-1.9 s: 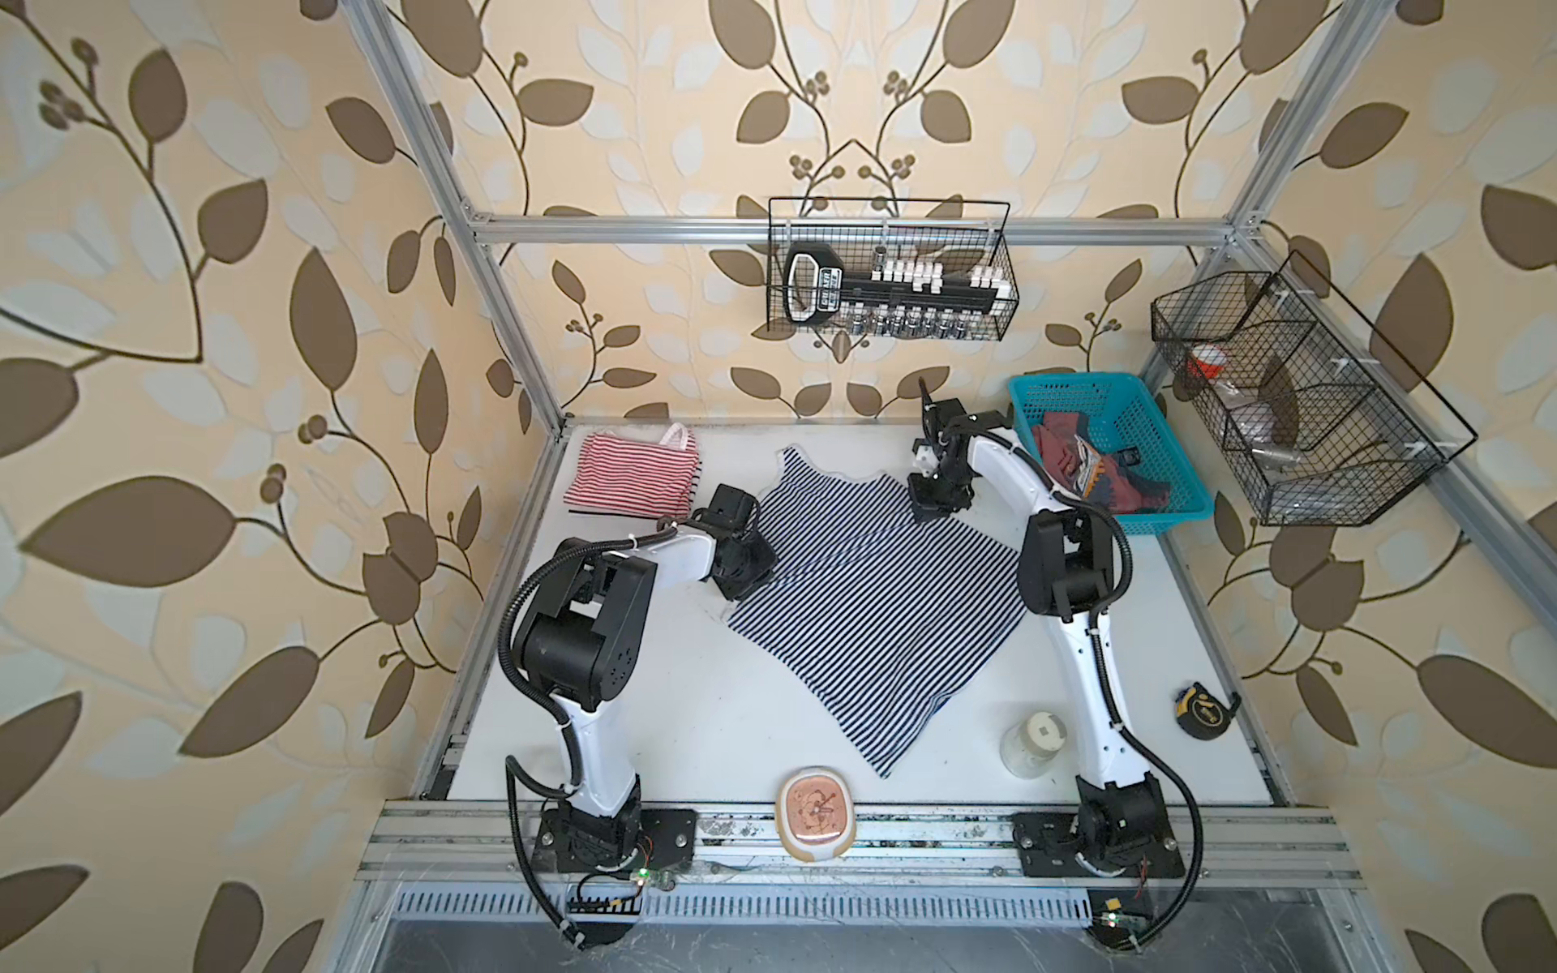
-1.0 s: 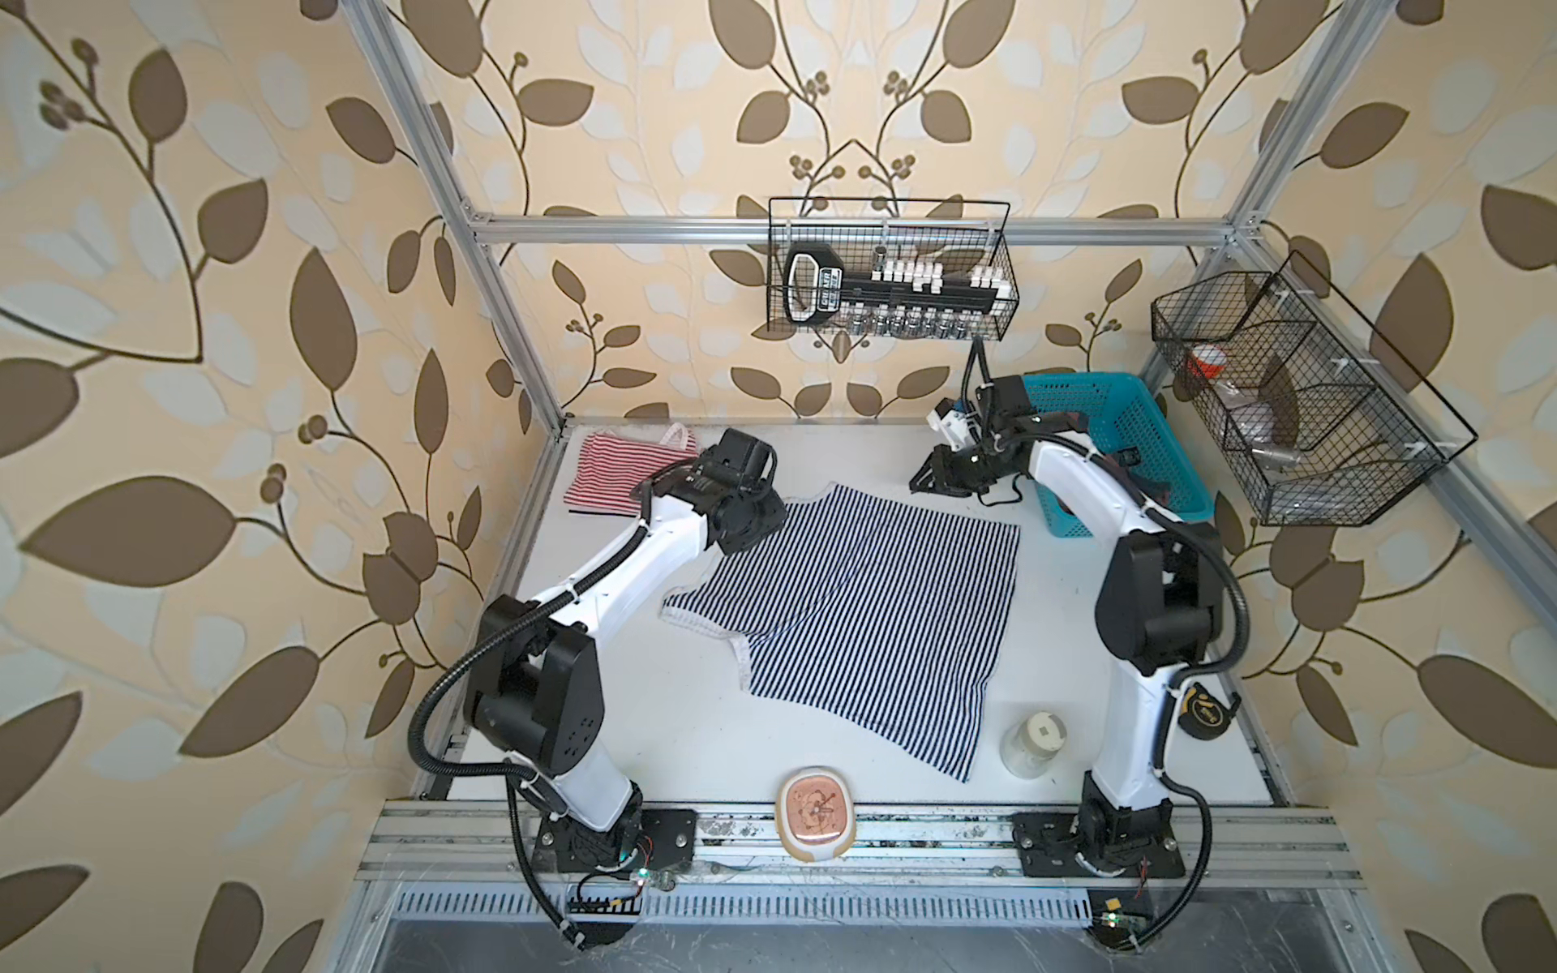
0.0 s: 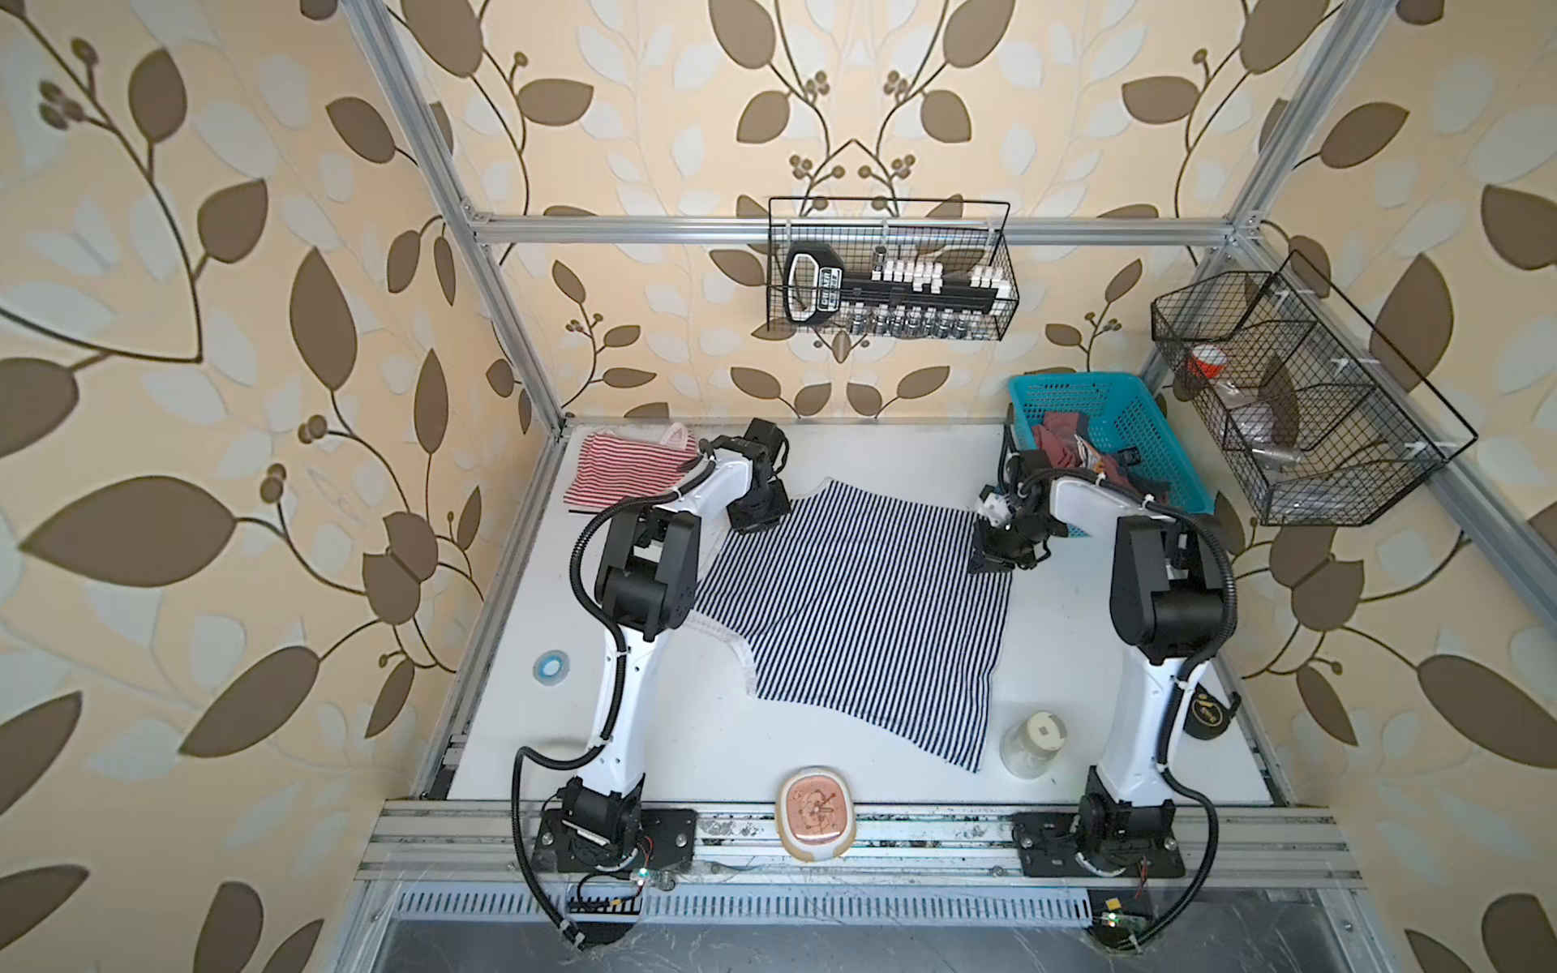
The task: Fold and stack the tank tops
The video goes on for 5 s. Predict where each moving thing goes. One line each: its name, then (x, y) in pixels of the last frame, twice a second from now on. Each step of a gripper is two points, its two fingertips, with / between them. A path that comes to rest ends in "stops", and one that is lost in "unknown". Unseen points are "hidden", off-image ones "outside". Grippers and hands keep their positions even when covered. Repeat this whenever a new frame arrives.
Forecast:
navy and white striped tank top: (861, 608) (855, 599) (850, 589) stops
robot's left gripper: (765, 527)/(769, 526) (736, 531)/(739, 529) (730, 538)/(733, 536) (718, 531)/(724, 527) (718, 495)/(733, 485) (726, 585)/(752, 581) (722, 653)/(755, 653) (750, 676)/(782, 678) (758, 692)/(789, 695) stops
robot's right gripper: (971, 571)/(972, 571) (959, 526)/(960, 526) (939, 506)/(939, 506) (933, 499)/(933, 499) (953, 489)/(966, 491) (1000, 601)/(1024, 600) (986, 626)/(1015, 620) (985, 644)/(1016, 640) (989, 687)/(1020, 683) (989, 697)/(1006, 695) (995, 697)/(996, 697)

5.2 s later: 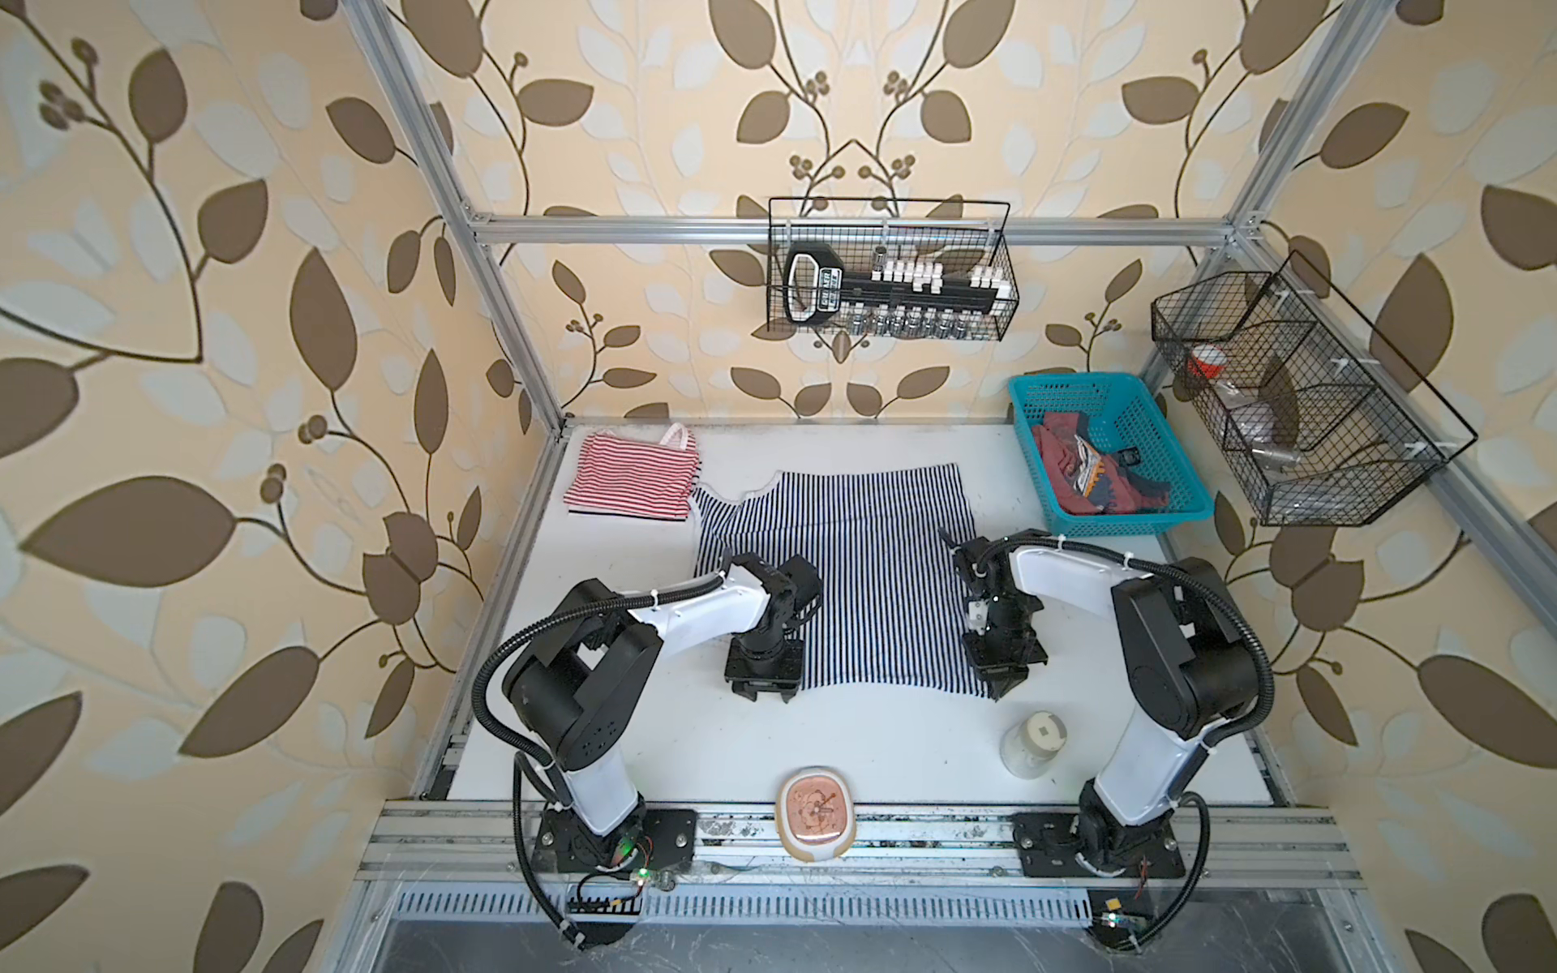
navy and white striped tank top: (847, 579) (847, 579) (847, 578) (847, 570) (847, 560) (847, 552) stops
robot's left gripper: (758, 698)/(786, 700) (767, 692)/(785, 692) (776, 692)/(777, 692) (785, 665)/(785, 665) (780, 627)/(780, 627) (783, 604)/(783, 604) (786, 579)/(787, 579) (789, 570)/(789, 570) (772, 547)/(790, 546) (782, 563)/(792, 562) (785, 598)/(794, 598)
robot's right gripper: (993, 697)/(997, 697) (991, 698)/(998, 697) (995, 696)/(995, 696) (996, 671)/(996, 670) (1000, 625)/(1001, 625) (995, 602)/(996, 602) (996, 587)/(997, 587) (987, 574)/(993, 573) (983, 553)/(998, 553) (986, 584)/(999, 584) (975, 589)/(976, 589)

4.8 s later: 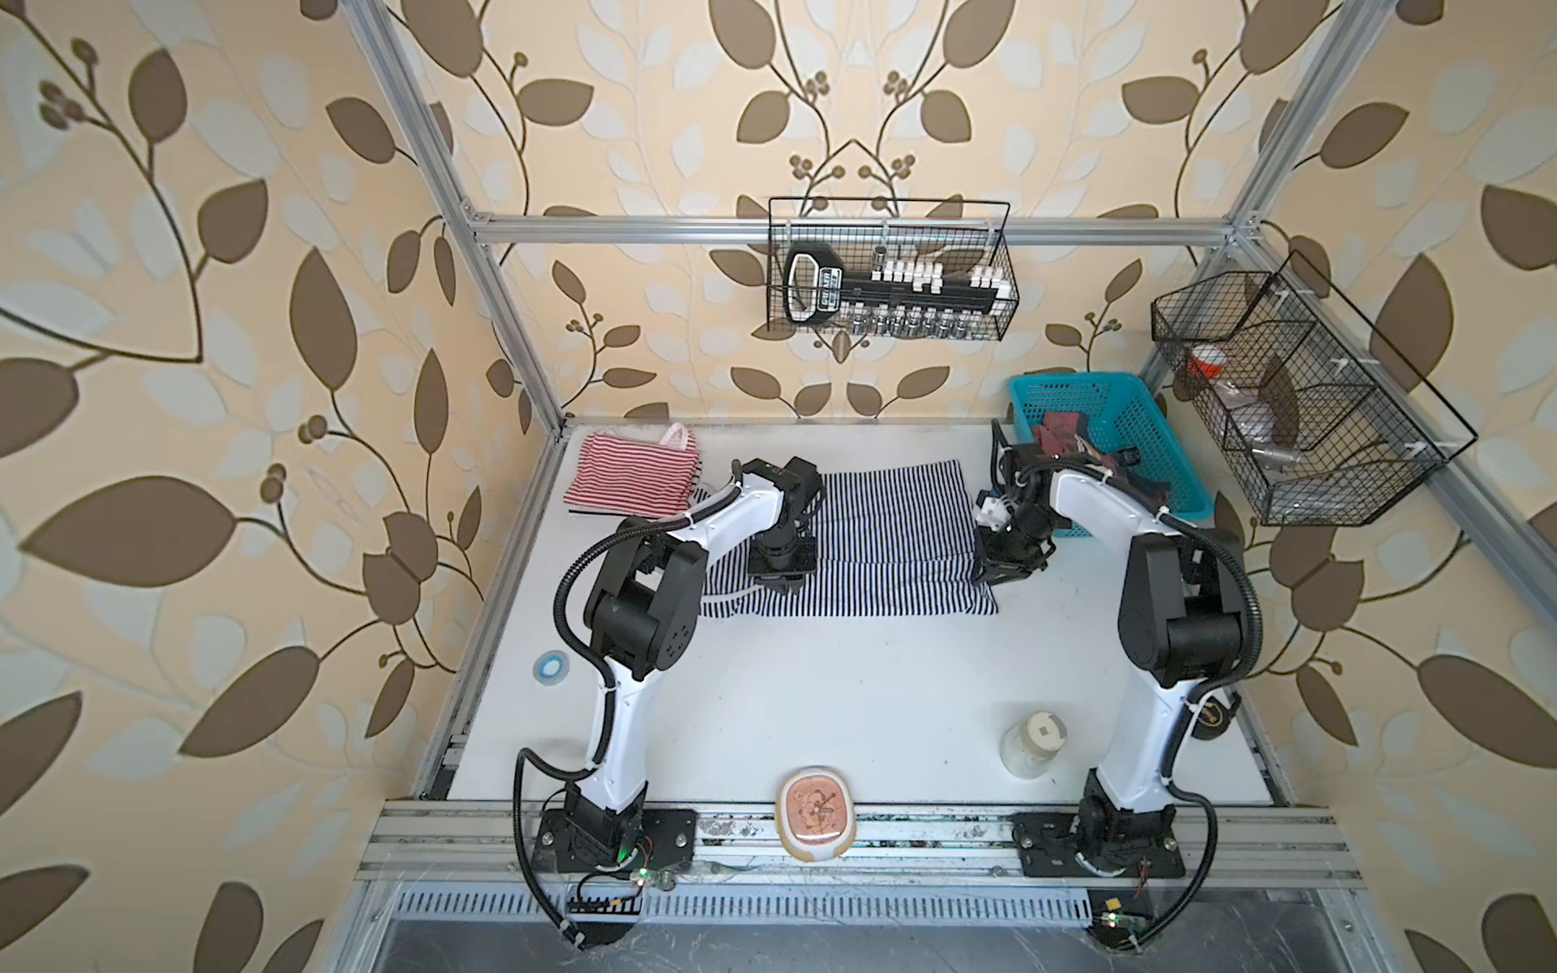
navy and white striped tank top: (847, 542) (847, 546) (847, 552) (847, 552) (847, 555) (845, 565) stops
robot's left gripper: (788, 591)/(797, 591) (781, 600)/(790, 600) (772, 611)/(785, 610) (782, 571)/(797, 569) (785, 585)/(799, 585) (773, 605)/(787, 604) (761, 613)/(777, 613) (755, 493)/(785, 489) (757, 509)/(782, 503) (764, 500)/(787, 493) (767, 498)/(785, 493)
robot's right gripper: (973, 581)/(987, 583) (985, 607)/(986, 607) (992, 613)/(992, 613) (982, 572)/(985, 573) (969, 580)/(970, 580) (978, 609)/(979, 609) (975, 621)/(976, 621) (969, 506)/(970, 506) (960, 500)/(968, 502) (949, 478)/(960, 481) (948, 483)/(960, 487)

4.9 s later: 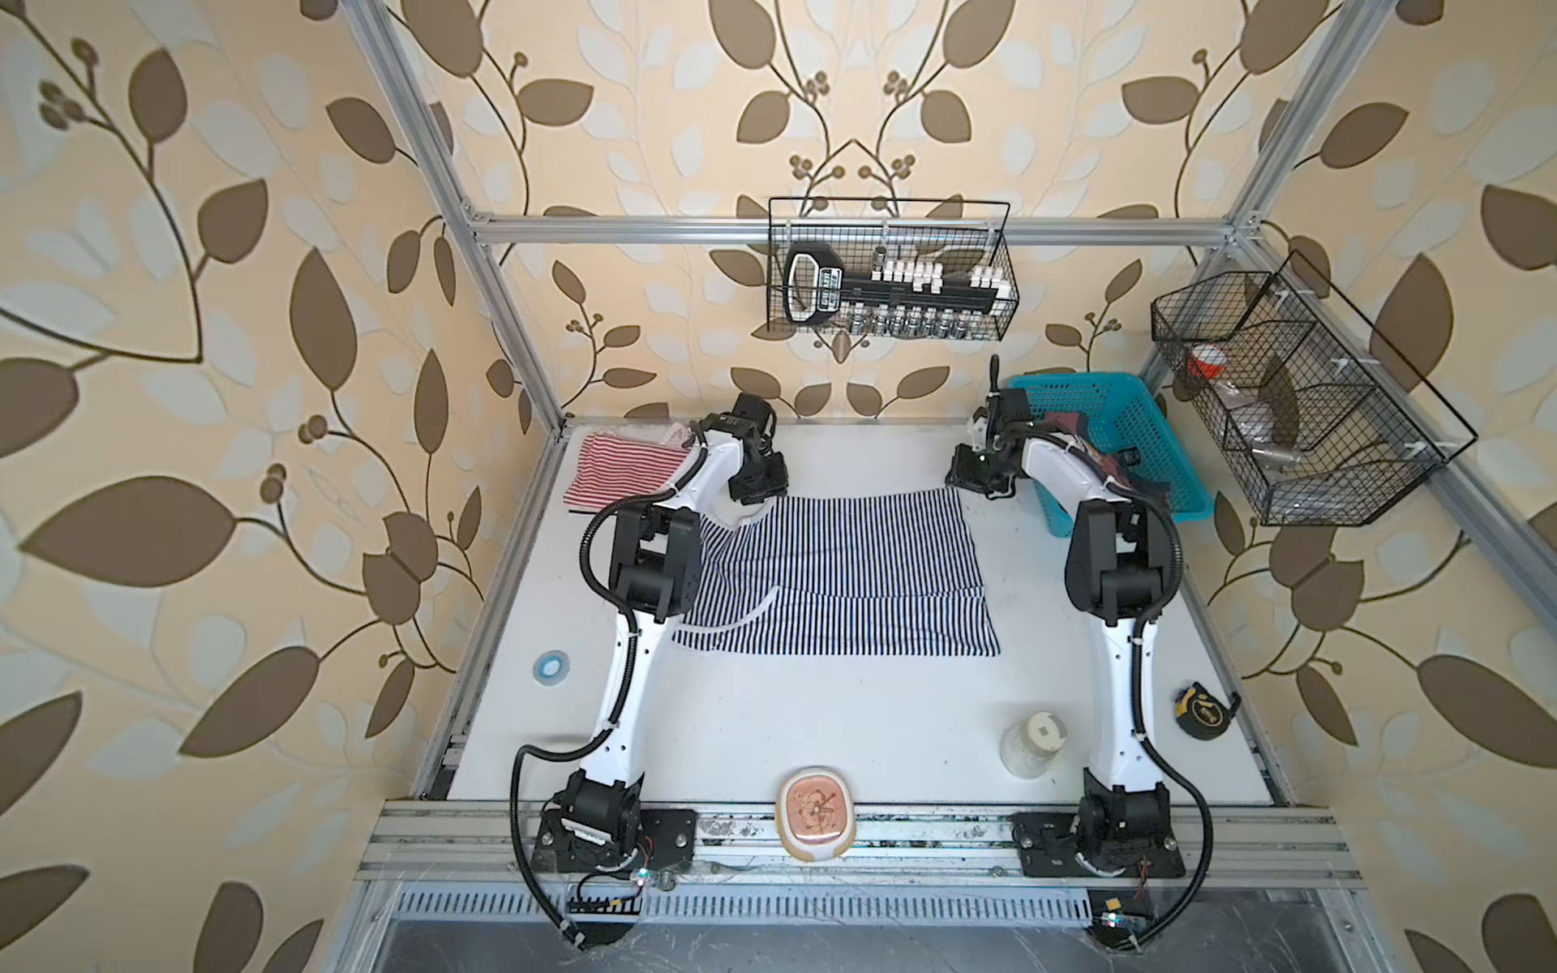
robot's left gripper: (766, 498)/(786, 493) (768, 498)/(784, 494) (770, 498)/(783, 494) (773, 496)/(781, 494) (777, 497)/(777, 497) (776, 496)/(777, 496) (772, 502)/(773, 502) (767, 519)/(768, 519) (775, 551)/(775, 550) (772, 562)/(773, 562) (762, 563)/(780, 559)
robot's right gripper: (947, 478)/(959, 482) (948, 489)/(960, 493) (948, 480)/(958, 483) (949, 488)/(955, 489) (951, 489)/(951, 489) (954, 488)/(955, 488) (961, 502)/(962, 502) (973, 527)/(974, 528) (981, 554)/(981, 554) (979, 568)/(980, 568) (982, 574)/(988, 575)

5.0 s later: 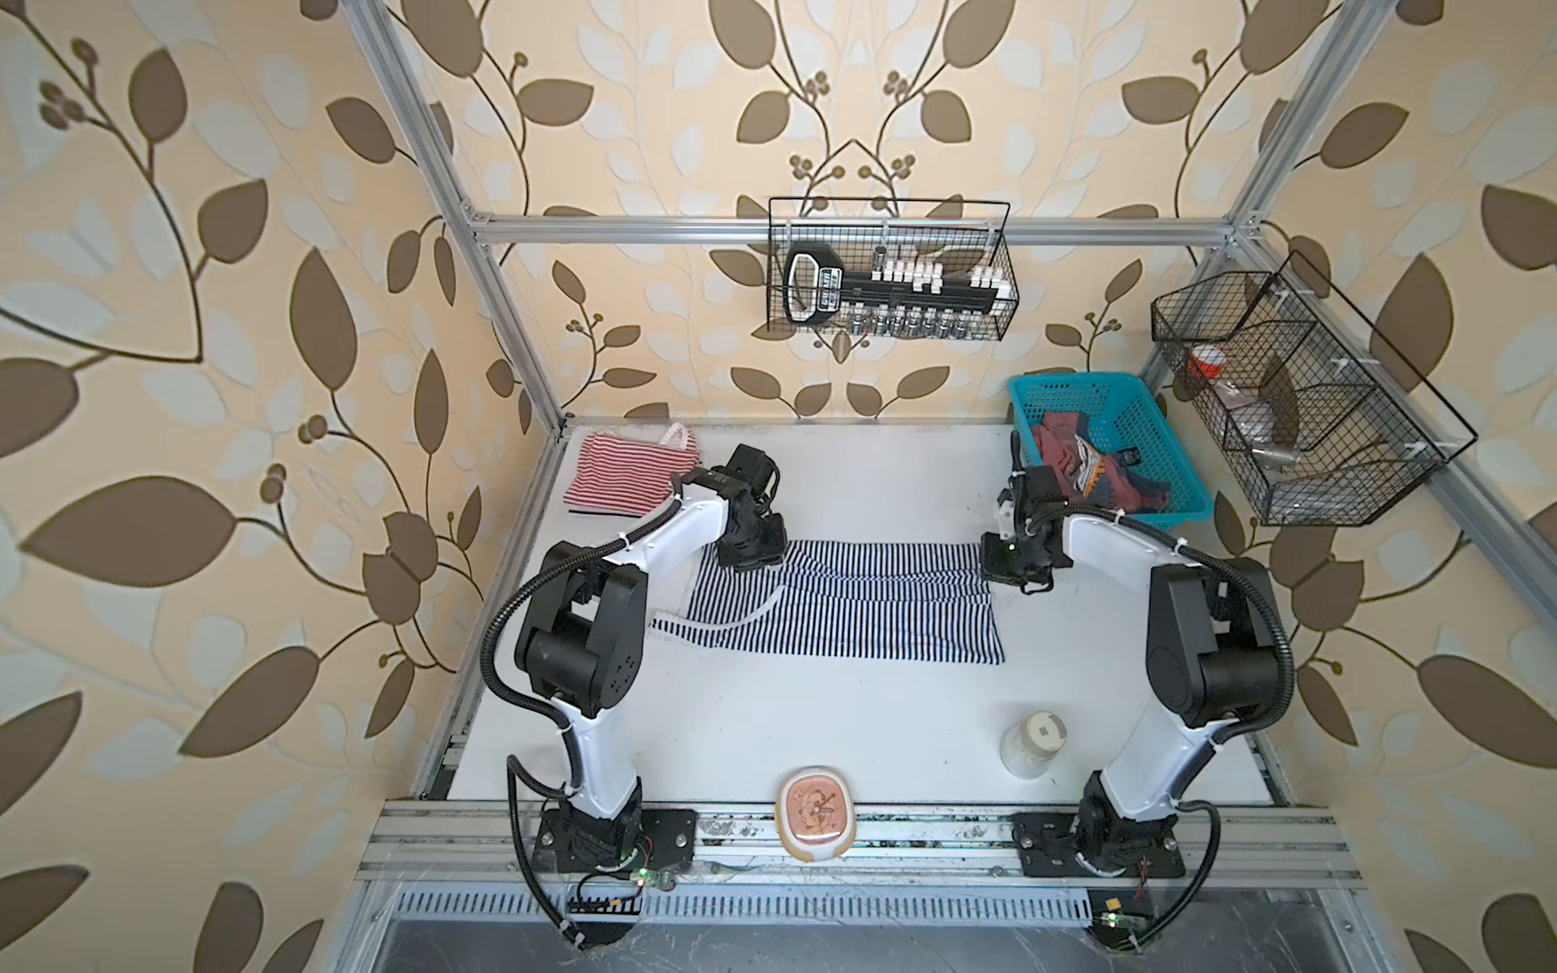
robot's left gripper: (763, 563)/(780, 559) (771, 488)/(787, 485) (765, 532)/(779, 530) (756, 547)/(769, 545) (751, 538)/(766, 536) (710, 494)/(728, 491) (685, 528)/(705, 525) (690, 523)/(710, 520) (696, 527)/(698, 526) (680, 540)/(681, 540) (674, 557)/(678, 556)
robot's right gripper: (982, 574)/(988, 575) (993, 576)/(1006, 578) (982, 580)/(994, 582) (968, 585)/(980, 586) (957, 589)/(968, 590) (950, 589)/(962, 590) stops

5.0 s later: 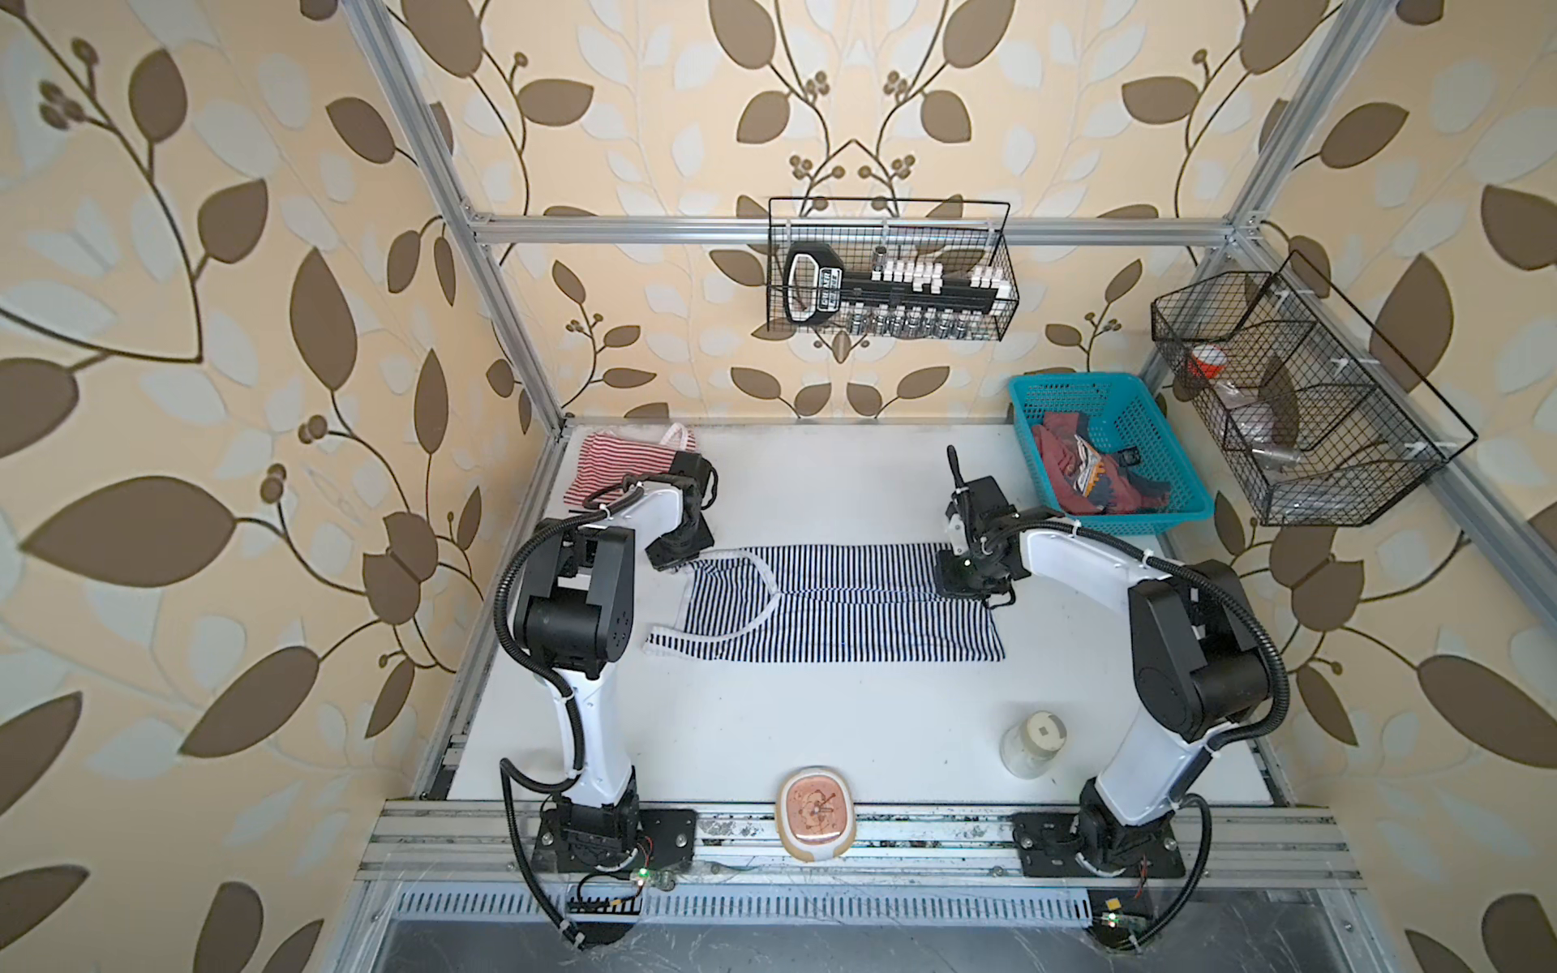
robot's left gripper: (674, 557)/(678, 556) (658, 535)/(679, 524) (718, 515)/(730, 509) (749, 558)/(758, 555) (761, 534)/(770, 532) (793, 504)/(798, 503) (845, 492)/(849, 491) (895, 512)/(910, 512) (831, 445)/(857, 440) (805, 456)/(808, 455) (801, 499)/(801, 499)
robot's right gripper: (939, 591)/(950, 591) (938, 591)/(949, 591) (923, 548)/(923, 548) (928, 569)/(928, 569) (937, 587)/(939, 587) (923, 620)/(926, 620) (875, 666)/(879, 666) (853, 689)/(858, 689) (872, 695)/(879, 695) (882, 697)/(890, 697) (889, 693)/(898, 693)

